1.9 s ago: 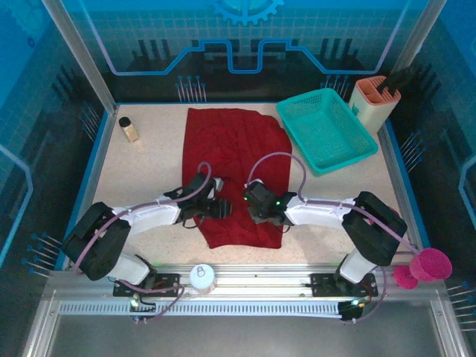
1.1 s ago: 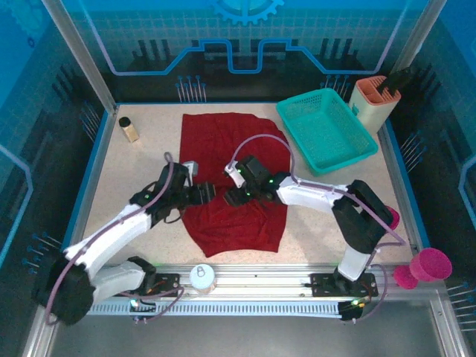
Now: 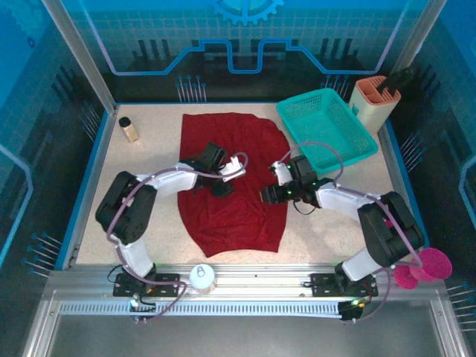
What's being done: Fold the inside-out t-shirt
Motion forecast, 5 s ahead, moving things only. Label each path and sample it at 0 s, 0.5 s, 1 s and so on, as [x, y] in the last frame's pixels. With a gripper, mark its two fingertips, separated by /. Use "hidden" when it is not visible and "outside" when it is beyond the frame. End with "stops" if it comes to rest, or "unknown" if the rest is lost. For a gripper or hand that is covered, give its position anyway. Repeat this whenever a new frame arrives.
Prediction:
red t-shirt: [232, 182] [234, 184] [235, 185] [233, 187] [231, 191] [228, 194] stops
robot's left gripper: [226, 179]/[231, 189] [237, 178]/[237, 178] [236, 188]/[236, 188] [232, 186]/[232, 186] [224, 184]/[228, 188] [233, 185]/[239, 195] [246, 193]/[247, 193] [246, 190]/[249, 195] [243, 198]/[243, 198] [236, 189]/[236, 190] [244, 202]/[250, 209]
robot's right gripper: [261, 196]/[270, 193] [236, 223]/[242, 216] [238, 190]/[249, 189] [236, 193]/[237, 192] [248, 196]/[248, 196] [254, 199]/[257, 201] [262, 201]/[267, 202] [251, 209]/[258, 204] [257, 213]/[265, 209] [241, 206]/[250, 202] [265, 208]/[265, 208]

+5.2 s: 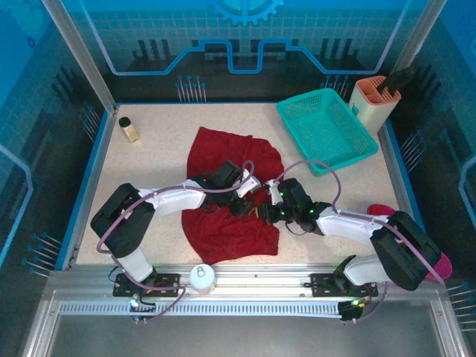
robot's left gripper: [247, 204]/[251, 208] [239, 191]/[240, 191] [233, 203]/[233, 204] [231, 205]/[231, 205] [219, 201]/[220, 201] [229, 195]/[229, 195] [231, 191]/[231, 191] [232, 188]/[233, 189] [231, 186]/[231, 186] [219, 167]/[219, 167] [215, 185]/[215, 186]
robot's right gripper: [257, 211]/[258, 211] [267, 213]/[268, 213] [252, 220]/[257, 212] [236, 199]/[241, 193] [243, 205]/[243, 204] [260, 193]/[260, 193] [258, 195]/[264, 187] [251, 204]/[250, 193] [257, 203]/[257, 202] [255, 218]/[255, 218] [220, 250]/[220, 250]

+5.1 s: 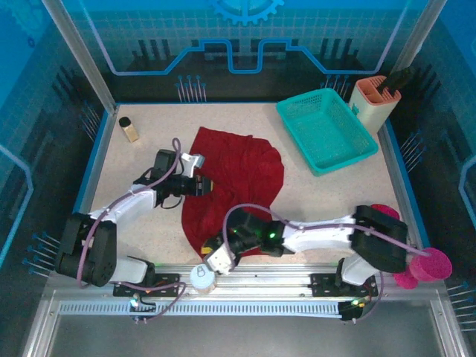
red t-shirt: [231, 195] [231, 195] [231, 195] [231, 195] [231, 195] [224, 180] [207, 144] [209, 151] [212, 164] stops
robot's left gripper: [212, 185]/[213, 186] [203, 184]/[213, 185] [213, 189]/[227, 189] [218, 185]/[226, 185] [213, 192]/[213, 192] [204, 200]/[205, 200] [145, 112]/[145, 112] [129, 129]/[129, 129] [151, 200]/[171, 193] [160, 230]/[172, 213] [159, 231]/[170, 218]
robot's right gripper: [208, 257]/[204, 252] [225, 208]/[234, 178] [264, 166]/[283, 163] [266, 165]/[283, 164] [239, 152]/[252, 149] [247, 154]/[247, 154] [252, 70]/[253, 70] [277, 109]/[277, 109] [283, 214]/[298, 216] [281, 177]/[293, 177] [285, 187]/[296, 188]

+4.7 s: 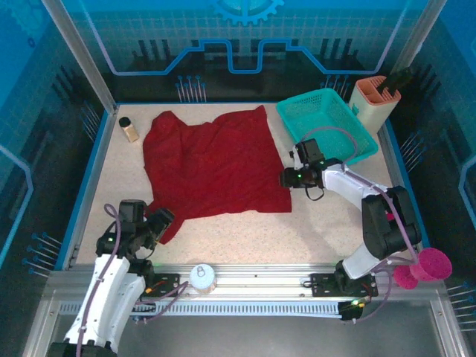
robot's left gripper: [160, 234]/[171, 219] [160, 229]/[170, 217] [158, 223]/[169, 213] [158, 224]/[168, 216] [163, 211]/[164, 210] stops
robot's right gripper: [283, 181]/[296, 181] [285, 188]/[296, 189] [286, 196]/[296, 198] [288, 201]/[288, 201] [285, 196]/[293, 197] [285, 204]/[292, 206] [285, 207]/[291, 208] [286, 203]/[291, 204] [285, 206]/[291, 207] stops

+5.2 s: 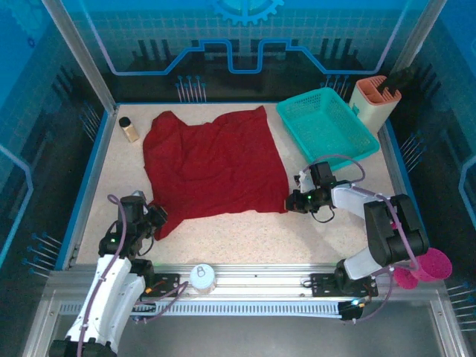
red t-shirt: [211, 167] [207, 163] [203, 158] [199, 154] [195, 170] [219, 165] [211, 128] [217, 149] [214, 156] [214, 158] [214, 161]
robot's left gripper: [162, 213]/[162, 213] [162, 213]/[162, 213] [157, 208]/[157, 208] [73, 137]/[74, 137] [74, 126]/[75, 126] [115, 74]/[115, 75] [110, 88]/[110, 88] [157, 196]/[177, 186] [152, 195]/[168, 177] [141, 217]/[154, 201] [139, 217]/[150, 202]
robot's right gripper: [285, 207]/[286, 207] [281, 207]/[286, 209] [281, 201]/[281, 201] [322, 120]/[323, 119] [348, 118]/[349, 117] [303, 83]/[303, 83] [312, 95]/[312, 95] [299, 216]/[305, 216] [262, 178]/[268, 179] [261, 209]/[267, 210] [215, 213]/[220, 204]

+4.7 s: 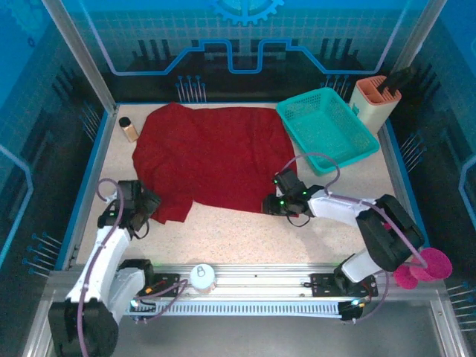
red t-shirt: [214, 160] [214, 162] [215, 164] [215, 165] [216, 165] [216, 165] [216, 165] [216, 165] [216, 165] [216, 170] [216, 170]
robot's left gripper: [140, 217]/[152, 200] [144, 224]/[151, 212] [149, 220]/[149, 220] [134, 225]/[136, 215] [149, 219]/[154, 210] [145, 214]/[149, 206] [144, 214]/[147, 208] [144, 214]/[147, 208] [144, 213]/[147, 208] [144, 213]/[146, 208] [144, 211]/[144, 211]
robot's right gripper: [265, 208]/[273, 208] [189, 222]/[193, 211] [180, 225]/[180, 223] [194, 235]/[194, 234] [200, 230]/[200, 219] [158, 244]/[155, 232] [162, 242]/[162, 233] [160, 236]/[161, 226] [166, 219]/[166, 218] [167, 246]/[167, 245] [182, 254]/[182, 253]

